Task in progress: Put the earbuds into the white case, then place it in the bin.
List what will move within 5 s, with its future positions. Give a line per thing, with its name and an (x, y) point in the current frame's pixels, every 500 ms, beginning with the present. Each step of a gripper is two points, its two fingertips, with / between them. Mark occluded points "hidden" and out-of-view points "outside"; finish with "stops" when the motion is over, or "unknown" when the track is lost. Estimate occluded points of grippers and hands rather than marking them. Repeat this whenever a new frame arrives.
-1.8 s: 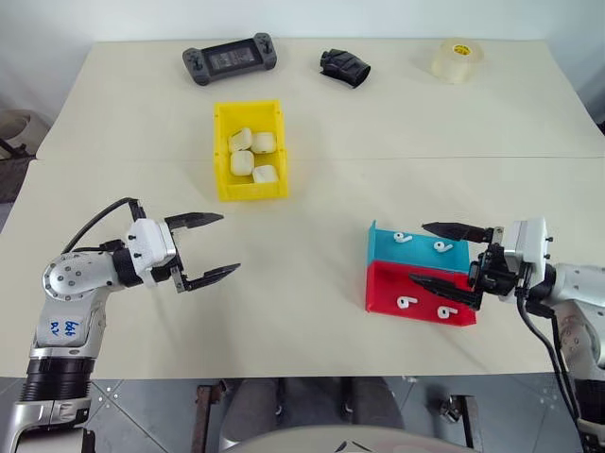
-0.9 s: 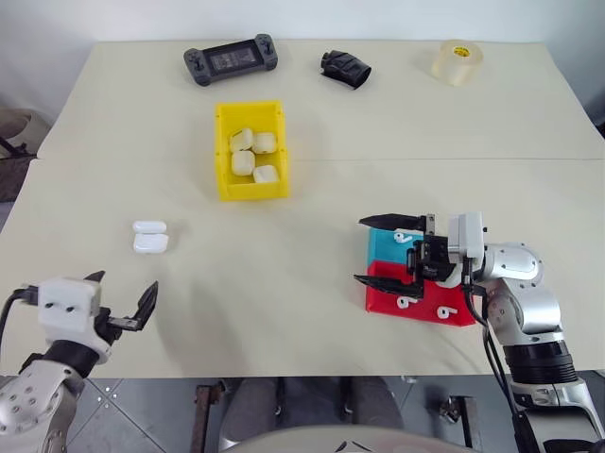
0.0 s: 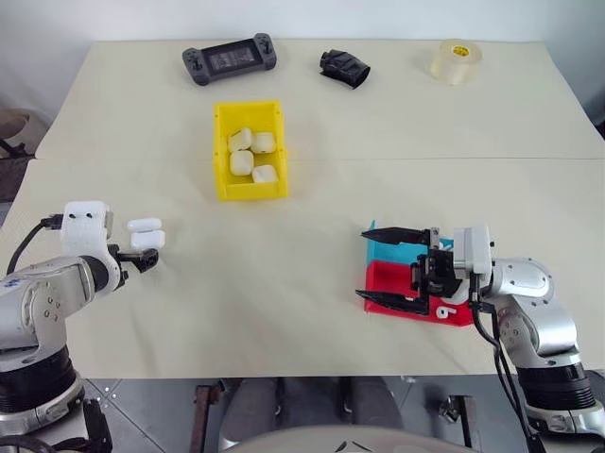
white earbud charging case: (147, 234) (146, 233) (145, 231) (152, 229) (188, 214) (232, 220) (209, 254) (186, 287) stops
left gripper: (110, 243)/(156, 251) (117, 239)/(159, 244) (125, 234)/(163, 237) (138, 230)/(171, 233) (178, 213)/(208, 227) (224, 214)/(250, 238) (205, 242)/(223, 273) (187, 272)/(194, 306) (183, 263)/(187, 306) (187, 265)/(187, 308) (186, 268)/(187, 306)
right gripper: (360, 234)/(355, 292) (360, 235)/(354, 292) (359, 236)/(353, 292) (362, 233)/(352, 289) (375, 223)/(361, 277) (395, 217)/(377, 270) (402, 220)/(385, 274) (389, 237)/(383, 299) (384, 238)/(378, 301) (378, 234)/(369, 296) (376, 233)/(366, 293)

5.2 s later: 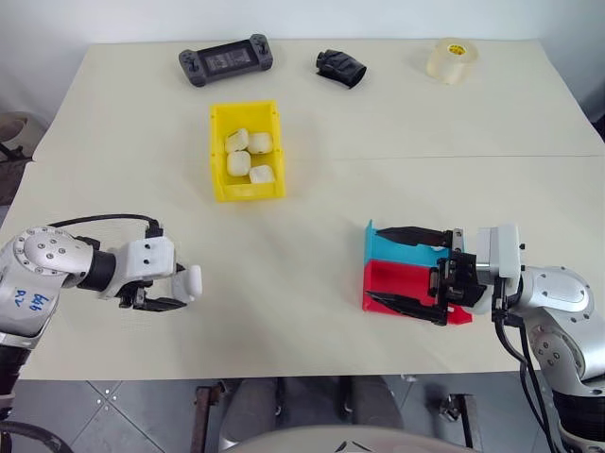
white earbud charging case: (187, 284) (288, 281) (318, 286) (336, 290) (334, 291) (335, 296) (334, 296) (334, 296) (322, 281) (326, 267) (340, 255)
white earbud: (446, 311) (446, 311) (446, 311) (446, 311) (453, 314) (455, 315) (453, 313) (451, 312) (425, 285) (390, 233) (371, 220)
left gripper: (185, 270)/(187, 304) (283, 256)/(292, 313) (313, 263)/(324, 316) (330, 269)/(343, 318) (328, 269)/(341, 319) (330, 274)/(342, 325) (329, 273)/(342, 325) (328, 272)/(341, 325) (316, 259)/(331, 310) (319, 247)/(336, 298) (333, 236)/(350, 287)
right gripper: (376, 232)/(366, 293) (434, 235)/(420, 293) (465, 263)/(453, 318) (458, 284)/(452, 336) (449, 291)/(445, 335) (452, 307)/(451, 330) (449, 306)/(448, 325) (446, 304)/(445, 319) (422, 277)/(418, 292) (387, 224)/(378, 240) (369, 209)/(357, 225)

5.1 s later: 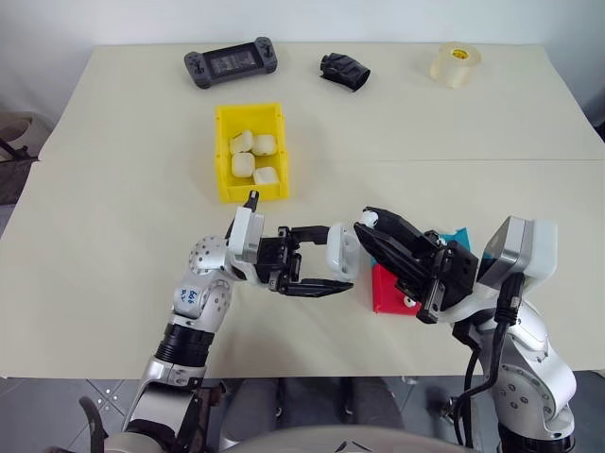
white earbud charging case: (343, 252) (344, 244) (342, 247) (343, 251) (346, 251) (350, 241) (336, 252) (329, 260) (336, 259) stops
white earbud: (368, 220) (361, 221) (354, 223) (351, 229) (355, 232) (356, 230) (342, 241) (334, 249) (341, 247) stops
left gripper: (336, 233)/(354, 285) (337, 226)/(354, 278) (335, 229)/(352, 281) (335, 233)/(352, 284) (338, 233)/(356, 284) (340, 224)/(361, 275) (327, 234)/(349, 284) (320, 243)/(342, 292) (326, 241)/(349, 291) stops
right gripper: (366, 209)/(354, 225) (360, 210)/(348, 226) (354, 212)/(343, 227) (350, 220)/(342, 236) (355, 224)/(346, 246) (365, 224)/(349, 280) (424, 227)/(407, 273) (455, 219)/(442, 261) (445, 224)/(444, 259) (443, 229)/(447, 255) (445, 233)/(450, 249)

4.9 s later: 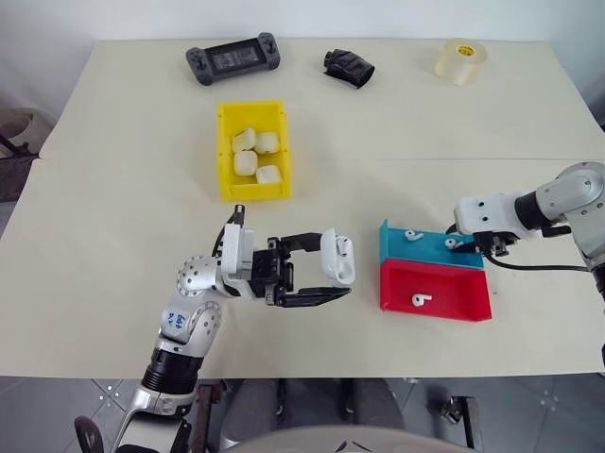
white earbud charging case: (337, 258) (336, 259) (336, 243) (341, 230) (340, 227) (336, 230) (328, 239) (319, 217) (311, 195) (282, 162) (275, 154)
white earbud: (343, 246) (341, 246) (341, 231) (345, 219) (345, 216) (342, 220) (337, 229) hidden hidden hidden hidden
white earbud: (454, 243) (451, 241) (416, 203) (374, 211) (353, 220) (347, 233) (338, 247) hidden hidden hidden hidden
left gripper: (328, 240)/(352, 290) (326, 241)/(350, 290) (325, 226)/(350, 274) (331, 217)/(357, 261) (332, 214)/(356, 256) (329, 216)/(347, 256) (325, 222)/(334, 260) (313, 201)/(327, 238) (301, 181)/(321, 215) (260, 174)/(280, 208) (236, 205)/(252, 246)
right gripper: (445, 232)/(450, 249) (445, 235)/(448, 246) (411, 196)/(407, 212) (374, 206)/(367, 218) (362, 214)/(352, 229) (373, 219)/(361, 243) (382, 229)/(372, 252) (378, 231)/(372, 247) (375, 233)/(372, 242) (407, 231)/(396, 253) (422, 223)/(404, 258)

